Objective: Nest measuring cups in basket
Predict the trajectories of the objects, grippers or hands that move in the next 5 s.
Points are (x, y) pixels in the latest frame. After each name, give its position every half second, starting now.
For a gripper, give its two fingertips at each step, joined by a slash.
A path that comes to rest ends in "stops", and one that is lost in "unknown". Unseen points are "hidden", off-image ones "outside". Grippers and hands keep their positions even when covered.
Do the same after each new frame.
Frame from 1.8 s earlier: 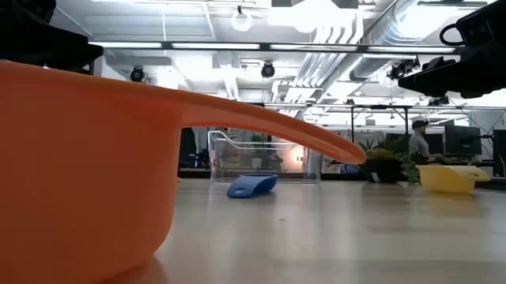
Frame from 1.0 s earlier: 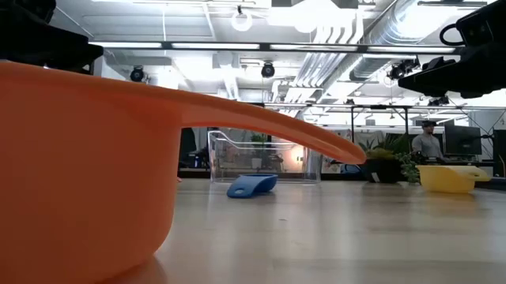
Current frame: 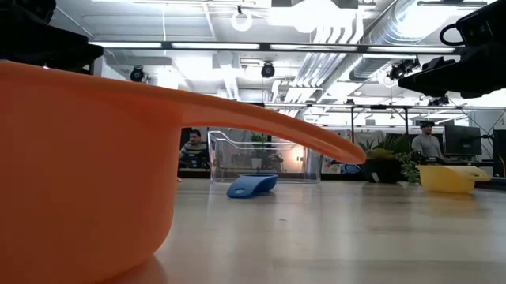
robot's left gripper: (95, 34)/(80, 25) (95, 34)/(80, 25) (95, 34)/(80, 25) (95, 34)/(81, 24) (98, 14)/(85, 1) outside outside outside (137, 20)/outside (122, 96)/(89, 68) (110, 120)/(70, 96)

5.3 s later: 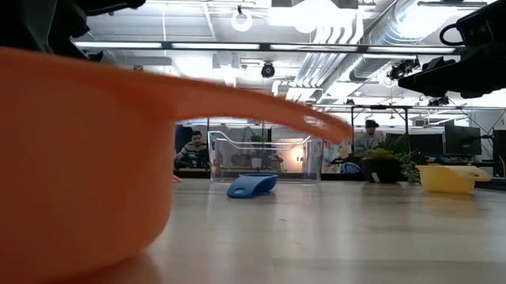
orange measuring cup: (90, 155) (73, 155) (112, 123) (196, 144) (210, 149) (211, 164) (211, 173) stops
robot's left gripper: (94, 138)/(59, 123) (89, 136)/(75, 130) (132, 130)/(131, 129) (206, 135)/(206, 134) (217, 138)/(217, 138) (217, 141)/(217, 138) (217, 136)/(219, 125) (230, 37)/(229, 13) outside outside outside

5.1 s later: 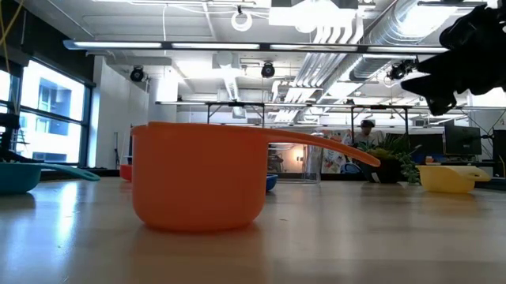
robot's right gripper: (414, 70)/(400, 86) outside/(403, 24) outside/(391, 3) (411, 4)/(417, 33) (500, 1)/outside outside outside outside outside outside outside

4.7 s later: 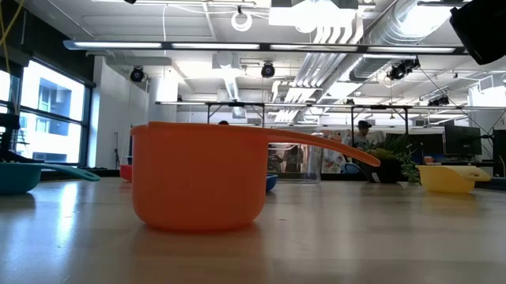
orange measuring cup: (211, 173) (211, 173) (211, 173) (211, 173) (211, 173) (211, 173) (217, 173) (224, 173) (232, 173) stops
green measuring cup: hidden (484, 85) (334, 25) (239, 3) (240, 28) (241, 52) (241, 84) (240, 117) (239, 150) (239, 157) (239, 157)
robot's right gripper: outside (503, 54)/(503, 54) outside outside outside (241, 9)/(241, 9) (229, 53)/(229, 54) (240, 78)/(239, 79) (249, 79)/(245, 88) (243, 33)/(239, 47) (280, 1)/(276, 8)

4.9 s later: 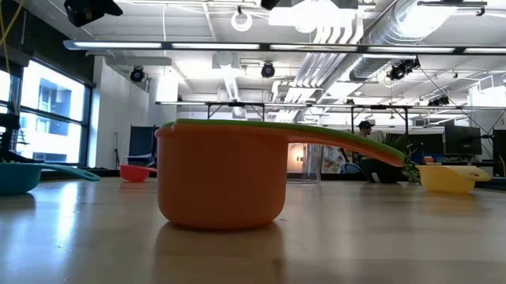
robot's left gripper: outside (115, 1)/outside (84, 13)/outside (25, 16)/outside outside outside outside outside outside outside outside
robot's right gripper: (272, 2)/(269, 10) (294, 26)/(290, 30) (290, 24)/(287, 28) outside outside stops

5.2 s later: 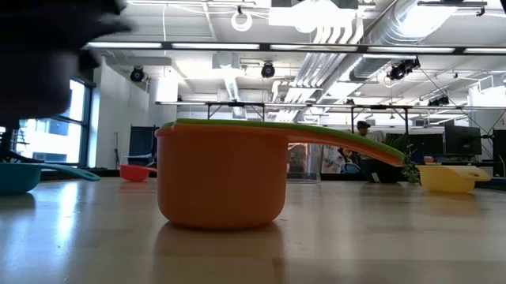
orange measuring cup: (233, 174) (233, 174) (233, 174) (233, 174) (231, 174) (226, 173) (218, 173) stops
green measuring cup: (239, 157) (239, 157) (239, 157) (238, 157) (236, 157) (231, 157) (223, 157) stops
dark purple measuring cup: (33, 68) (97, 60) (161, 52) (213, 50) (218, 69) (220, 89) (218, 107) (222, 127) (222, 133) (222, 144) (222, 150)
robot's left gripper: (45, 78)/(45, 77) (166, 6)/(166, 5) (214, 7)/(214, 6) (228, 70)/(228, 69) (228, 92)/(228, 91) (225, 112)/(225, 111) (217, 116)/(215, 112) (220, 119)/(218, 110) (219, 118)/(216, 106) (214, 103)/(212, 92) (181, 52)/(176, 37)

